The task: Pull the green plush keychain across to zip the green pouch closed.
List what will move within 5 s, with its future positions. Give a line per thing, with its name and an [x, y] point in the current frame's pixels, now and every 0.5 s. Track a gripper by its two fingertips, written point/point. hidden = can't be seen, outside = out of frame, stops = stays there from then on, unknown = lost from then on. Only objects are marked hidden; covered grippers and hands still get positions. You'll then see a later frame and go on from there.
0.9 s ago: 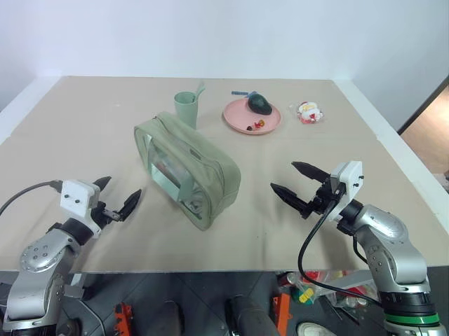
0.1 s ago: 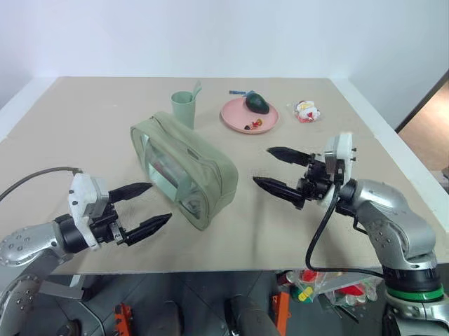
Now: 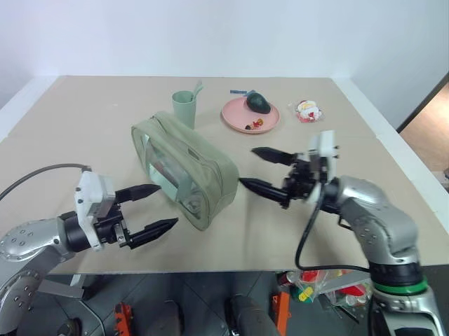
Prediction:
green zippered pouch: [185, 169] [185, 168] [196, 167] [213, 160] [213, 160] [213, 160] [211, 160] [209, 161] [210, 163] stops
green plush keychain: hidden hidden hidden [166, 136] [166, 136] [165, 136] [162, 139] [152, 151] stops
left gripper: [161, 187]/[178, 219] [174, 187]/[191, 221] [188, 183]/[205, 218] [198, 183]/[215, 218] [208, 186]/[221, 225] [207, 188]/[219, 227] [203, 190]/[216, 228] [189, 184]/[204, 217] [130, 161]/[153, 174] [117, 160]/[139, 160] [137, 156]/[145, 156]
right gripper: [251, 150]/[239, 179] [235, 165]/[229, 176] [244, 160]/[243, 163] [269, 142]/[266, 152] [272, 139]/[259, 164] [266, 150]/[255, 168] [261, 155]/[257, 161] [263, 151]/[259, 157] [264, 153]/[261, 160] [260, 153]/[256, 160] [261, 157]/[257, 164]

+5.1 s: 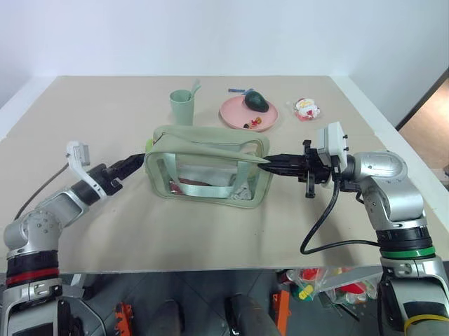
green zippered pouch: [208, 166] [211, 167] [212, 168] [215, 168] [215, 168] [215, 168] [215, 167] [217, 167] [226, 168] [232, 169] [237, 165]
green plush keychain: [153, 152] [154, 150] [149, 130] [201, 116] [209, 127] [212, 132] [213, 129] [215, 129] [223, 130] [229, 131] [273, 114]
left gripper: [142, 155]/[147, 155] [151, 151]/[154, 154] [147, 131]/[149, 134] [200, 117]/[202, 120] [185, 124]/[198, 143] [149, 126]/[167, 154] [161, 141]/[170, 148] [165, 146]/[170, 149] [171, 148]/[177, 151] [176, 150]/[182, 153] [181, 147]/[188, 150]
right gripper: [261, 158]/[257, 165] [265, 164]/[262, 170] [267, 165]/[263, 171] [270, 164]/[266, 171] [269, 164]/[265, 171] [269, 162]/[265, 169] [269, 162]/[265, 169] [284, 113]/[276, 139] [253, 119]/[246, 135] [226, 126]/[223, 129] [270, 108]/[268, 111]

